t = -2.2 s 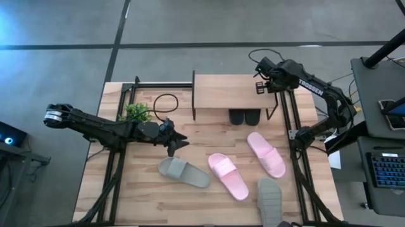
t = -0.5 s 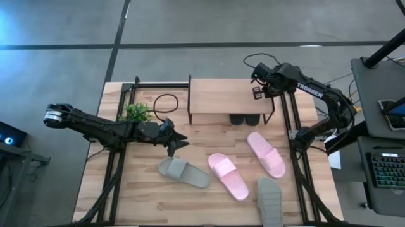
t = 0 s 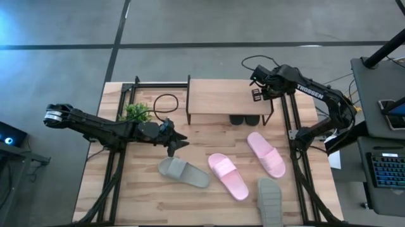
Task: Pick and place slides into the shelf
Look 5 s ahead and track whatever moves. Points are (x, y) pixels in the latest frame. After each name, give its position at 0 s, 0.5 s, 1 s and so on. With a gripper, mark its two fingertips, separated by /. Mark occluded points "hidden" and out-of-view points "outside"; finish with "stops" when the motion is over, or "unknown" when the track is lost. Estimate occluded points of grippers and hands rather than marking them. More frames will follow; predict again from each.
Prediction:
robot's right gripper: (268, 97)/(272, 96) (269, 96)/(275, 96) (260, 126)/(265, 124) (255, 157)/(258, 152) (262, 170)/(266, 166) (280, 187)/(285, 184) (277, 204)/(282, 202) (272, 201)/(276, 199) (254, 191)/(257, 189) (265, 204)/(268, 202) (283, 208)/(287, 206)

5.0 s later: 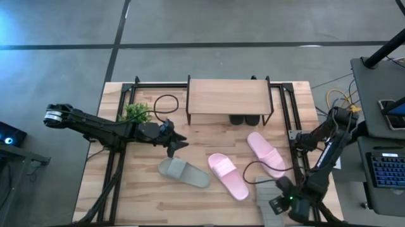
gray slide sandal: (270, 202) (269, 204) (257, 203) (240, 197) (235, 191) (229, 185) (229, 185) (228, 185) (227, 185) (217, 182) (213, 168)
gray slide sandal: (184, 173) (184, 173) (183, 173) (178, 171) (169, 168) (160, 166) stops
pink slide sandal: (228, 177) (228, 177) (226, 174) (215, 164) (208, 160) (201, 156) (201, 156) (201, 156) (201, 156) (198, 154) (192, 149)
robot's right gripper: (283, 208)/(287, 206) (280, 212)/(284, 210) (264, 210)/(267, 208) (242, 191)/(245, 189) (231, 174)/(234, 172) (238, 185)/(240, 183) (253, 183)/(257, 181) (254, 189)/(255, 189) (244, 198)/(244, 198) (227, 184)/(228, 184) (214, 166)/(214, 166)

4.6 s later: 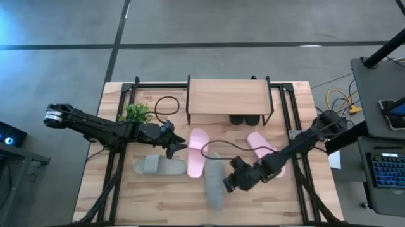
gray slide sandal: (215, 181) (212, 165) (213, 173) (214, 175) (215, 175) (214, 175) (214, 173) (213, 160) (227, 127) (234, 98) (225, 91)
pink slide sandal: (197, 153) (191, 148) stops
robot's right gripper: (224, 181)/(224, 181) (212, 164)/(212, 164) (221, 176)/(221, 176) (222, 176)/(224, 174) (215, 174)/(221, 171) (210, 171)/(216, 169) (208, 170)/(211, 168) (207, 162)/(207, 162) (229, 122)/(229, 122) (234, 89)/(234, 89) (223, 84)/(223, 84)

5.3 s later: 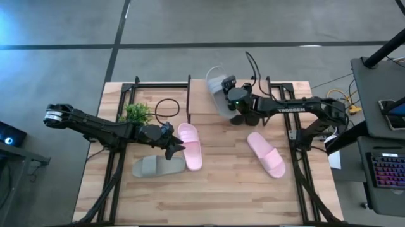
gray slide sandal: (223, 93) (226, 92) (229, 96) (230, 97) (230, 97) (230, 97) (230, 97) (227, 97) (222, 96) stops
robot's right gripper: (223, 83)/(224, 84) (223, 82)/(225, 86) (226, 84)/(228, 87) (223, 91)/(226, 94) (230, 94)/(234, 96) (247, 104)/(251, 104) (255, 101)/(255, 101) (253, 108)/(253, 108) (242, 113)/(242, 113) (227, 102)/(227, 102) (202, 100)/(202, 100)

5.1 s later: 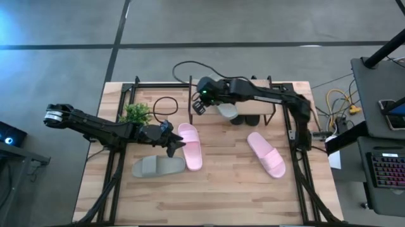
robot's left gripper: (183, 139)/(185, 143) (182, 140)/(185, 144) (182, 140)/(185, 145) (182, 141)/(184, 145) (182, 143)/(184, 147) (182, 143)/(184, 147) (182, 143)/(184, 147) (172, 148)/(174, 152) (159, 167)/(156, 172) (160, 167)/(154, 172) (158, 164)/(152, 169)
robot's right gripper: (202, 98)/(202, 98) (208, 96)/(208, 96) (214, 87)/(214, 87) (229, 84)/(229, 84) (245, 92)/(245, 92) (237, 100)/(237, 100) (233, 96)/(233, 96) (233, 103)/(233, 103) (231, 123)/(231, 123) (234, 143)/(234, 143) (237, 149)/(237, 149)

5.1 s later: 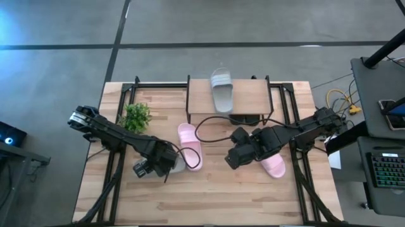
gray slide sandal: (158, 166) (158, 166) (151, 168) (153, 169) (167, 166) (197, 163) (217, 164) (222, 162) (223, 162) (209, 174) (209, 173)
robot's left gripper: (159, 165)/(153, 169) (158, 166)/(151, 169) (145, 166)/(143, 167) (142, 169)/(142, 169) (159, 171)/(159, 171) (194, 157)/(194, 157) (220, 163)/(220, 163) (224, 164)/(225, 165) (225, 158)/(227, 161) (218, 158)/(220, 162) (196, 166)/(198, 172)
robot's right gripper: (237, 149)/(237, 149) (237, 149)/(237, 149) (237, 149)/(237, 149) (237, 149)/(237, 149) (237, 144)/(237, 144) (246, 148)/(246, 148) (257, 157)/(257, 157) (261, 163)/(261, 163) stops

